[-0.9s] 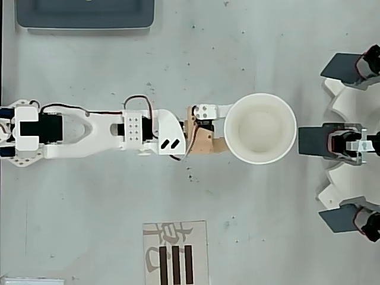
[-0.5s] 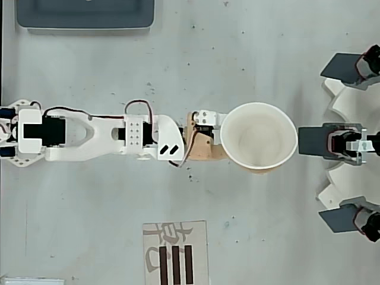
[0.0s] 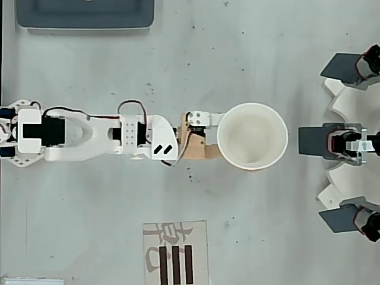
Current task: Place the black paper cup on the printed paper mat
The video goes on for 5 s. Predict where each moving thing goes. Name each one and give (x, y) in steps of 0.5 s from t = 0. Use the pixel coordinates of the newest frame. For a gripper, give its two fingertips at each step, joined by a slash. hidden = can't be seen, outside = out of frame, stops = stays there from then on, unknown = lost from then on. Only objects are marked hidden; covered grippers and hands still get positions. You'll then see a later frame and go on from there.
black paper cup with white interior: (252, 136) (229, 137) (204, 138) (180, 138) (169, 151) (157, 199) (154, 235) (153, 267) (169, 276) (174, 278) (173, 278)
gripper: (250, 136)/(250, 136) (230, 136)/(230, 136) (205, 136)/(205, 136) (185, 136)/(185, 136) (176, 148)/(176, 148) (166, 192)/(166, 192) (161, 229)/(161, 228) (160, 261)/(161, 261) (174, 272)/(174, 271) (178, 275)/(179, 275) (175, 274)/(175, 274)

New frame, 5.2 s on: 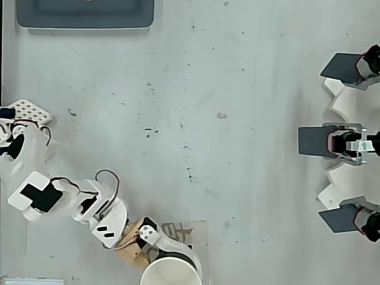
gripper: (176, 275)/(176, 275) (174, 279)/(177, 268) (154, 283)/(163, 260) (131, 281)/(143, 256) (118, 277)/(135, 259) (133, 248)/(146, 243) (153, 193)/(164, 192) (179, 153)/(183, 153) (215, 147)/(217, 146) (245, 146)/(245, 145) (259, 145)/(259, 144)

